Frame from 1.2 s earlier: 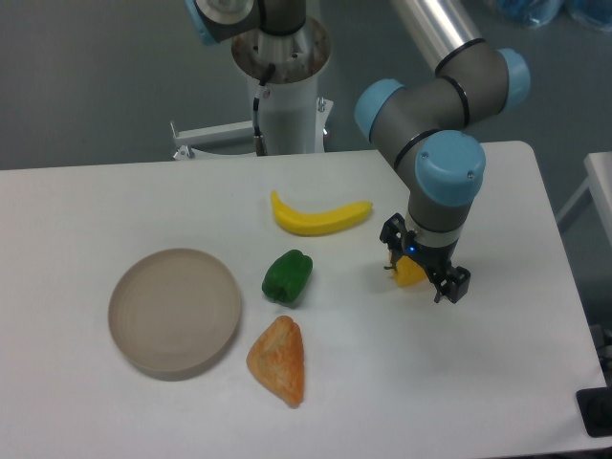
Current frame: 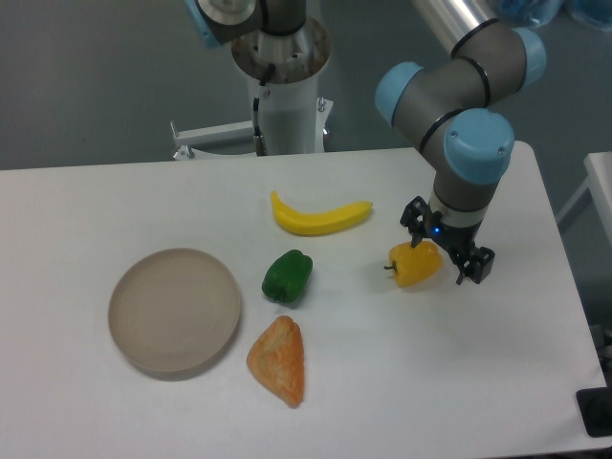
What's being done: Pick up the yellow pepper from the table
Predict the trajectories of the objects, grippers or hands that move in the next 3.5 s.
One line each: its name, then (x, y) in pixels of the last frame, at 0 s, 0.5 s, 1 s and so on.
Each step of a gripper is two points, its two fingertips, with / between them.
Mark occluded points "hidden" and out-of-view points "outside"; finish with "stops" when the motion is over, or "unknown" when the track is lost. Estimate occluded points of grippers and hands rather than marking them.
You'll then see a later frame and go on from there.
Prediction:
yellow pepper: (416, 263) (416, 263) (416, 263) (416, 263) (416, 263) (410, 265) (411, 276) (416, 278)
gripper: (460, 282)/(417, 248) (454, 265)/(415, 231) (439, 271)/(406, 236) (426, 280)/(400, 247) (423, 265)/(418, 259) (415, 269)/(408, 263) (421, 275)/(413, 269) (427, 279)/(420, 273)

